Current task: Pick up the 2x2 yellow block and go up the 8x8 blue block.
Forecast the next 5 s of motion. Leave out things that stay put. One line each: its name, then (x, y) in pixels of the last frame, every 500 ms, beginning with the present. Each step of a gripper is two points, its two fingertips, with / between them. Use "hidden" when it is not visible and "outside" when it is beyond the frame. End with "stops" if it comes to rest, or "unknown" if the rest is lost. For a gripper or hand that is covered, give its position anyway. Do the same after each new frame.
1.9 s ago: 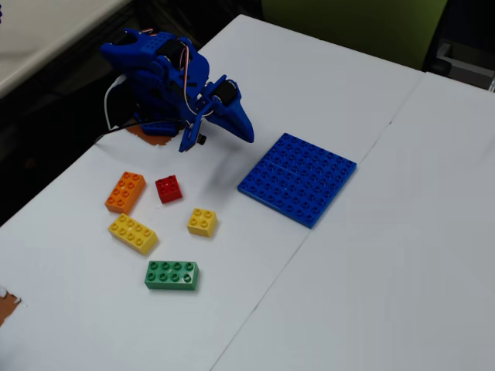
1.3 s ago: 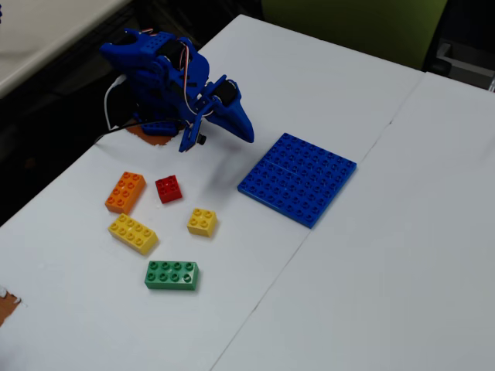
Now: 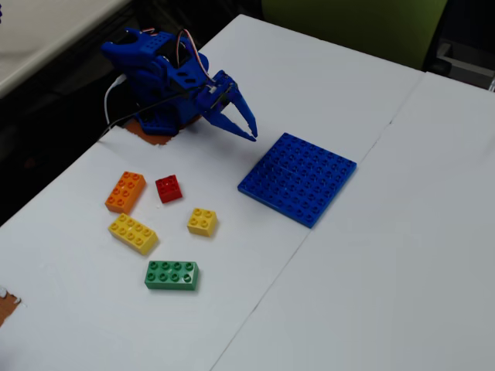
yellow 2x2 block: (202, 222) (202, 222) (202, 222) (202, 222) (202, 222) (202, 222) (201, 227) (194, 193) (233, 172) (271, 150) (303, 132)
gripper: (257, 151)/(257, 151) (237, 148)/(244, 141) (210, 154)/(219, 136) (199, 206)/(213, 183) (192, 225)/(208, 199) (196, 240)/(208, 218) (197, 241)/(204, 227) (184, 201)/(193, 190) (219, 97)/(232, 88) (301, 92)/(314, 80) (291, 148)/(300, 137)

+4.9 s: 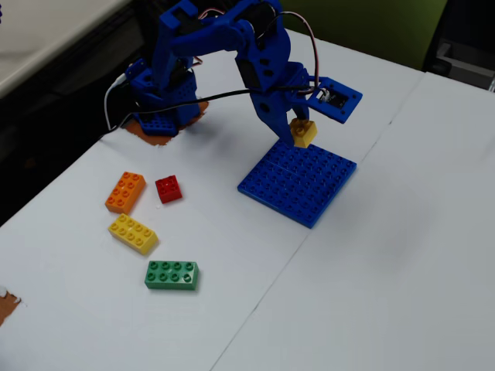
yellow 2x2 block: (302, 133) (305, 127) stops

